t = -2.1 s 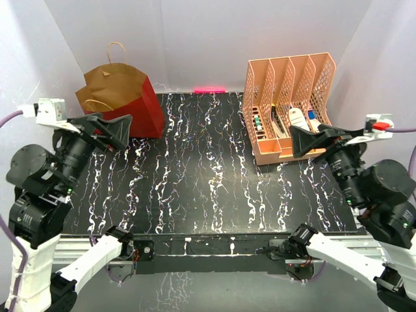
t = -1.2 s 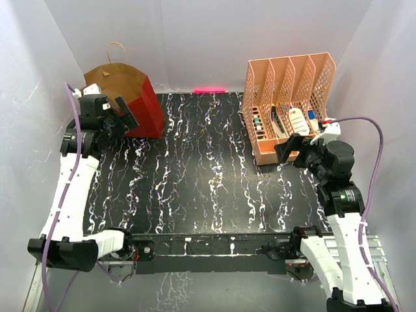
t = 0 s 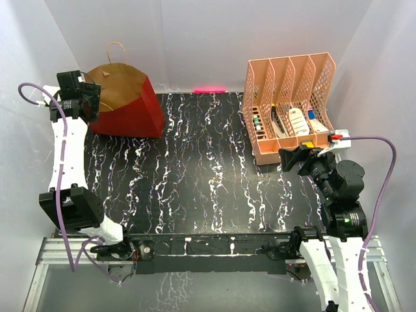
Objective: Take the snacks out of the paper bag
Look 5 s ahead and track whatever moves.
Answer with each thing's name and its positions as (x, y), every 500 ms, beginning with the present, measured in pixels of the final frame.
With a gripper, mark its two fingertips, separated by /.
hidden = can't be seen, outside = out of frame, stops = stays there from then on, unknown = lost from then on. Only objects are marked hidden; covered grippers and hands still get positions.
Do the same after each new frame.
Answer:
red paper bag: (122, 104) (122, 104) (122, 104) (122, 104) (122, 103) (122, 114) (126, 134) (148, 155) (177, 165) (198, 166) (199, 164)
robot's left gripper: (96, 111)/(98, 93) (101, 107)/(101, 103) (114, 105)/(114, 104) (92, 115)/(97, 92) (100, 100)/(100, 99) (117, 120)/(117, 119) (163, 131)/(163, 130) (213, 150)/(214, 150) (248, 150)/(249, 149) (263, 157)/(276, 149) (239, 175)/(254, 169)
robot's right gripper: (281, 148)/(304, 147) (281, 148)/(304, 147) (280, 149)/(304, 148) (280, 149)/(303, 148) (280, 149)/(303, 148) (279, 149)/(302, 148) (277, 150)/(300, 148) (274, 150)/(296, 149) (271, 150)/(293, 149) (274, 149)/(295, 151) (269, 150)/(286, 155)

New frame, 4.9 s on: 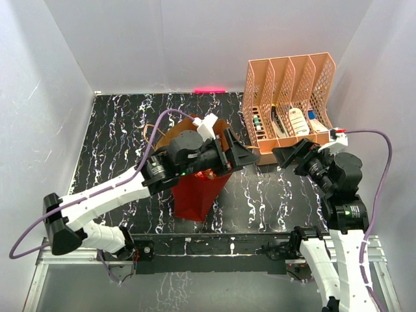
red paper bag: (198, 164) (200, 163) (199, 164) (197, 163) (195, 163) (208, 158) (208, 161) (200, 169) (200, 170) stops
red Chips Ahoy cookie pack: (205, 164) (206, 162) (206, 162) (204, 162) (202, 160) (209, 154) (209, 154) (203, 159) (203, 161) (203, 164) (204, 164)
yellow candy packet: hidden hidden hidden hidden hidden hidden (228, 172) (218, 178) (217, 180) stops
robot's left gripper: (243, 167)/(259, 160) (212, 163)/(231, 168) (174, 154)/(197, 160) (161, 157)/(184, 162) (157, 159)/(180, 162) (158, 158)/(181, 160) (155, 158)/(177, 160) (168, 177)/(190, 176) (182, 168)/(204, 160) (191, 160)/(205, 150) (200, 157)/(215, 147)
robot's right gripper: (274, 148)/(292, 153) (259, 152)/(269, 156) (243, 148)/(249, 154) (220, 146)/(230, 152) (227, 143)/(228, 143) (226, 113)/(227, 113) (201, 133)/(201, 133) (189, 143)/(190, 142) stops

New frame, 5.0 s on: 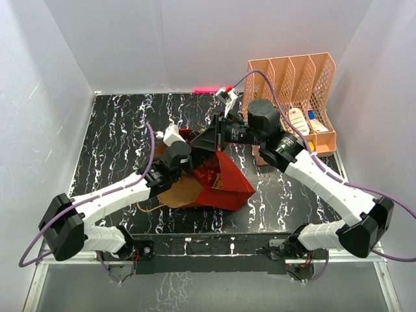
red paper bag: (202, 173) (205, 170) (211, 166) (219, 161) (213, 163) (216, 162) (217, 164) (212, 163) (216, 148) (212, 164) (207, 175)
red Chips Ahoy cookie pack: (204, 164) (207, 161) (206, 157) (208, 139) (187, 117) (155, 119) (117, 132) (116, 150) (105, 178) (100, 193) (99, 195)
small purple and white candy packet: hidden hidden hidden hidden (223, 162) (232, 164) hidden hidden (213, 141) (211, 153) hidden
yellow candy packet: (218, 182) (221, 182) (222, 186) (234, 177) (229, 179) hidden hidden hidden (234, 161) (233, 166) hidden
brown M&M's packet: hidden hidden hidden hidden (224, 172) (228, 173) hidden hidden (226, 155) (231, 163) hidden
dark purple M&M's packet: hidden hidden hidden hidden (227, 161) (235, 162) hidden hidden (218, 143) (216, 155) hidden
robot's left gripper: (201, 157)/(216, 147) (201, 158)/(202, 157) (206, 146)/(206, 145) (215, 133)/(216, 133) (191, 92)/(192, 92) (151, 92)/(152, 92) (119, 112)/(120, 112) (116, 133)/(117, 132) (103, 163)/(104, 162) (108, 181)/(113, 178) (117, 167)/(137, 152)
robot's right gripper: (190, 143)/(190, 143) (202, 135)/(203, 134) (217, 126)/(218, 125) (220, 127)/(221, 126) (226, 121)/(227, 121) (235, 123)/(235, 122) (239, 122)/(240, 121) (223, 109)/(224, 109) (222, 103)/(223, 102) (200, 148)/(201, 147) (187, 174)/(187, 173)

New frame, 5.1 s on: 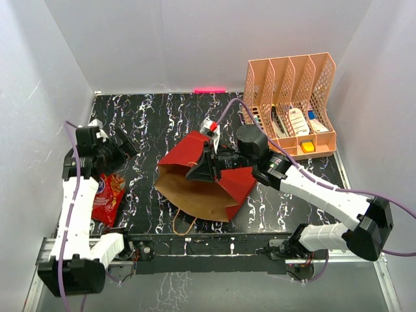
red paper bag: (206, 177) (208, 176) (209, 176) (210, 175) (211, 176) (212, 180) (212, 180) (214, 181) (214, 181) (215, 183) (216, 186)
small purple and white candy packet: hidden hidden hidden (198, 164) hidden hidden hidden hidden hidden (197, 173) (187, 175)
robot's left gripper: (122, 165)/(140, 150) (149, 175)/(164, 166) (167, 180)/(178, 179) (174, 178)/(183, 178) (201, 188)/(212, 193) (200, 174)/(211, 178) (195, 170)/(210, 174) (196, 168)/(205, 171) (199, 166)/(204, 167) (203, 186)/(206, 188) (170, 156)/(173, 158)
robot's right gripper: (186, 176)/(186, 175) (190, 165)/(191, 164) (192, 157)/(192, 156) (195, 147)/(195, 147) (197, 143)/(198, 143) (200, 142)/(201, 141) (200, 142)/(200, 142) (200, 142)/(200, 141) (202, 140)/(202, 139) (202, 139)/(203, 139) (207, 137)/(208, 137)

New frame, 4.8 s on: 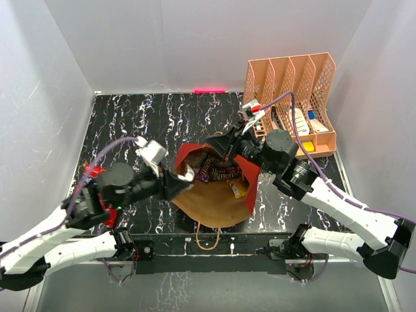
red paper bag: (216, 185) (218, 188) (218, 188) (218, 188) (218, 190) (217, 191) (216, 190) (215, 189) (215, 189) (212, 186) (207, 181)
small purple and white candy packet: (187, 175) hidden hidden hidden (140, 183) stops
robot's left gripper: (187, 180)/(190, 182) (165, 123)/(171, 125) (148, 143)/(151, 144) (143, 172)/(147, 172) (135, 177)/(149, 177) (153, 165)/(170, 162) (174, 160)/(183, 165) (207, 181)/(209, 192) (230, 213)/(240, 227) (219, 205)/(227, 211) (208, 195)/(215, 199)
robot's right gripper: (206, 138)/(206, 138) (209, 138)/(209, 138) (209, 138)/(210, 138) (209, 139)/(209, 139) (208, 141)/(209, 140) (194, 163)/(194, 162) (198, 153)/(198, 152) (200, 148)/(201, 148) (204, 147)/(205, 146) (197, 171)/(197, 170) (197, 171)/(197, 171)

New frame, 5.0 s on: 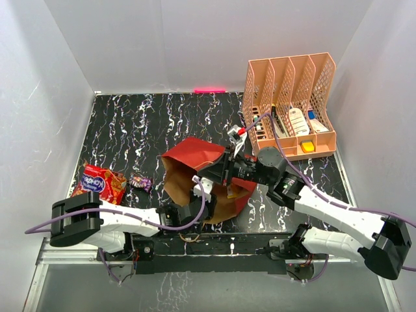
robot's left gripper: (208, 196)/(216, 200) (205, 193)/(217, 200) (208, 207)/(217, 218) (217, 203)/(220, 205) (219, 199)/(225, 202) (220, 196)/(233, 201) (216, 189)/(236, 196) (219, 189)/(238, 195) (201, 187)/(217, 191) (214, 187)/(235, 196) (220, 188)/(229, 192)
robot's right gripper: (197, 171)/(198, 171) (198, 164)/(199, 164) (201, 158)/(201, 158) stops

